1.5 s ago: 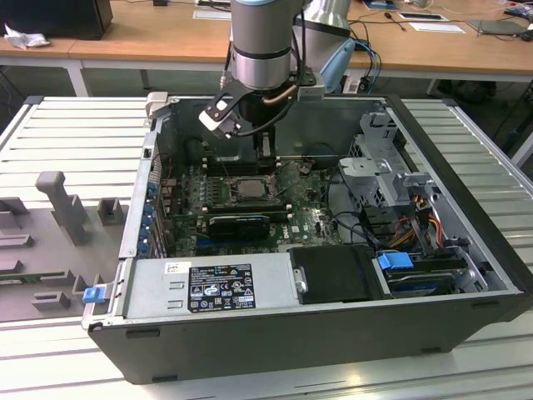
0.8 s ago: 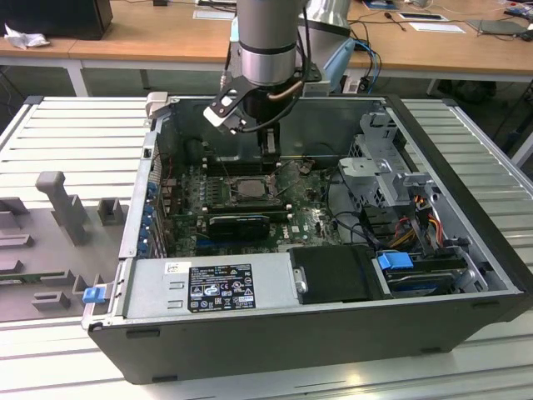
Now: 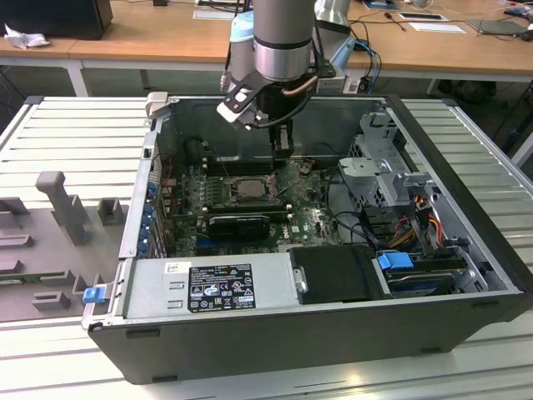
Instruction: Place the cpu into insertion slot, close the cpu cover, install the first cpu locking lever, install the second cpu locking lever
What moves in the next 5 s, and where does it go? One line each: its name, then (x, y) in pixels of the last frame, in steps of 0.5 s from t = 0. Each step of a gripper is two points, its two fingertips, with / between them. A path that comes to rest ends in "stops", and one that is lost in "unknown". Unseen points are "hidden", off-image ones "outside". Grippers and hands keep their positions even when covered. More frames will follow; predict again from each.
metal cpu cover: (286, 178) (286, 178) (286, 178) (285, 178) (285, 178) (284, 177) (283, 177) (279, 175) (277, 174) stops
gripper: (281, 169)/(281, 168) (294, 168)/(293, 168) (301, 168)/(301, 168) (308, 169)/(308, 169) (304, 173)/(304, 173) (301, 173)/(301, 173) (298, 173)/(298, 173) (292, 173)/(292, 173) (290, 173)/(290, 173) stops

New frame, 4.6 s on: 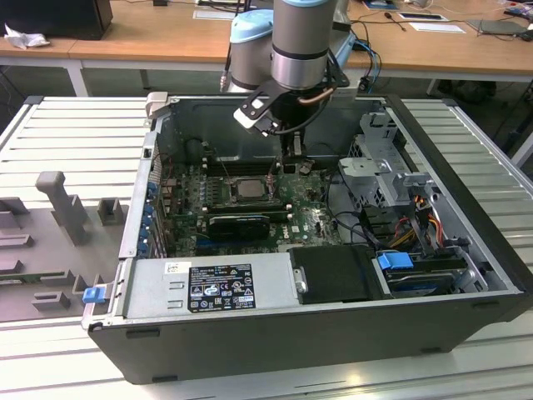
metal cpu cover: (276, 174) (275, 174) (274, 174) (273, 173) (272, 173) (271, 173) (270, 173) (269, 174) (263, 178) (258, 183) (253, 187)

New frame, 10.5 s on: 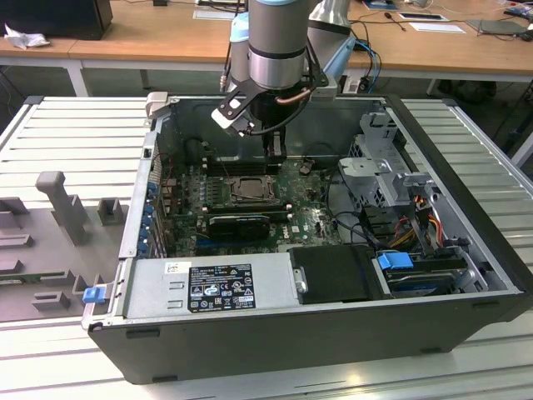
gripper: (271, 174)/(271, 173) (271, 174)/(271, 173) (270, 174)/(270, 173) (270, 174)/(270, 173) (269, 174)/(269, 173) (268, 174)/(268, 173) (265, 174)/(265, 174) (260, 174)/(260, 174) (256, 174)/(256, 174) stops

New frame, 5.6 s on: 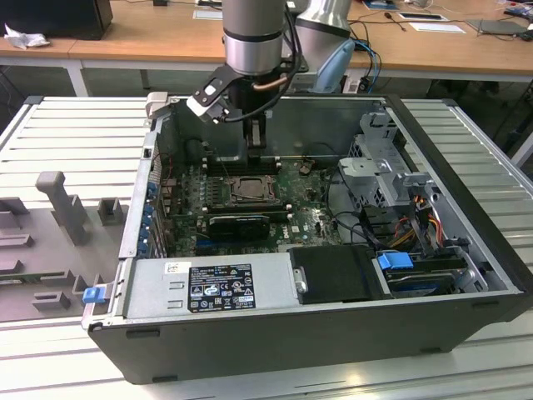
gripper: (254, 165)/(254, 165) (254, 160)/(254, 160) (255, 152)/(255, 151) stops

